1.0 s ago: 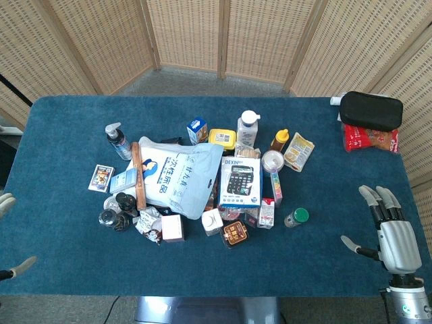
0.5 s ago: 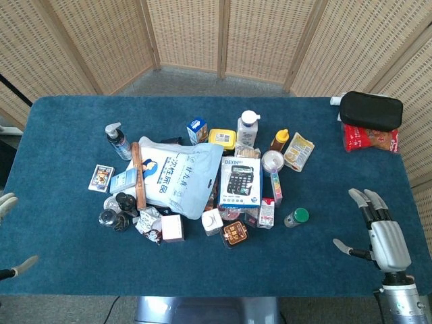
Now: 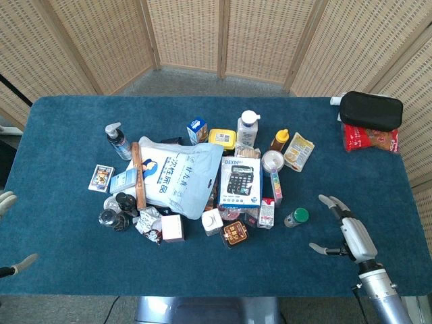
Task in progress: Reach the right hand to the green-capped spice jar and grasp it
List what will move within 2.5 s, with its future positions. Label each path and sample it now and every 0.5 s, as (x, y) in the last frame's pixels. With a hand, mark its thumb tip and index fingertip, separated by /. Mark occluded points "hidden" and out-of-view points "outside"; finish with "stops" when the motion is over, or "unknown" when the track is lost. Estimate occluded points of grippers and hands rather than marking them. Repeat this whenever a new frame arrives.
green-capped spice jar: (296, 218) (296, 218) (296, 218) (298, 219) (306, 218) (314, 215)
right robot hand: (311, 244)/(320, 196) (296, 240)/(306, 196) (289, 235)/(302, 194) (287, 226)/(300, 196) (293, 220)/(302, 204) (300, 215)/(311, 200)

